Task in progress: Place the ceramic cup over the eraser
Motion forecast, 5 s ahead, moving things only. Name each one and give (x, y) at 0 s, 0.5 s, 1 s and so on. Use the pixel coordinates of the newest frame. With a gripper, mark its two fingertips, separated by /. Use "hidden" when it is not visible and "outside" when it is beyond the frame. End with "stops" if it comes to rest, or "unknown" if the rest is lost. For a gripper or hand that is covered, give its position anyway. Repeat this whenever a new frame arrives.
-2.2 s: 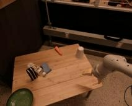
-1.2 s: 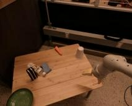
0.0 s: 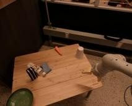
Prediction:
white cup: (80, 53) (80, 53) (80, 53) (80, 53) (80, 53) (80, 53) (80, 53) (80, 54) (79, 54) (79, 52) (80, 46)
robot's right gripper: (83, 72)/(97, 78) (84, 59)/(97, 64) (79, 47)/(91, 50) (78, 46)/(90, 48) (74, 48)/(86, 48) (71, 49)/(82, 49) (73, 50)/(84, 50) (73, 50)/(84, 50) (76, 51)/(81, 51) (79, 50)/(80, 50) (82, 44)/(83, 44)

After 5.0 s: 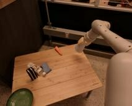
white cup: (80, 46) (75, 42) (69, 38) (67, 39) (64, 37) (52, 41) (38, 50) (28, 56) (25, 59) (22, 63) (21, 66)
robot's right gripper: (82, 44)/(83, 44) (80, 39)/(81, 39) (73, 37)/(74, 37) (72, 37)/(72, 36) (69, 34)/(69, 33) (56, 37)/(57, 36) (37, 46)/(37, 45) (28, 53)/(28, 51) (22, 57)/(23, 56) (19, 61)/(19, 60) (19, 62)/(19, 61)

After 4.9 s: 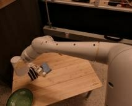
white cup: (20, 66) (25, 64) (28, 64) (28, 66) (28, 67) (28, 67) (28, 67) (28, 68) (28, 67) (23, 74) (14, 83)
black striped eraser: (32, 74) (32, 74) (32, 74) (32, 74) (32, 74) (32, 74) (32, 74) (32, 74) (32, 74) (29, 75) (24, 76)
small plastic bottle: (37, 69) (37, 69) (37, 69) (37, 69) (37, 69) (37, 69) (37, 69) (37, 69) (37, 69) (41, 64) (47, 58)
blue sponge: (46, 68) (46, 68) (46, 68) (46, 68) (46, 68) (46, 68) (46, 68) (46, 68) (46, 68) (50, 64) (55, 59)
robot's right gripper: (18, 63)/(18, 62) (23, 60)/(23, 59) (26, 60)/(26, 60) (25, 63)/(27, 61) (24, 67)/(28, 60) (24, 67)/(28, 60) (25, 65)/(28, 61) (24, 67)/(29, 60) (22, 70)/(31, 57) stops

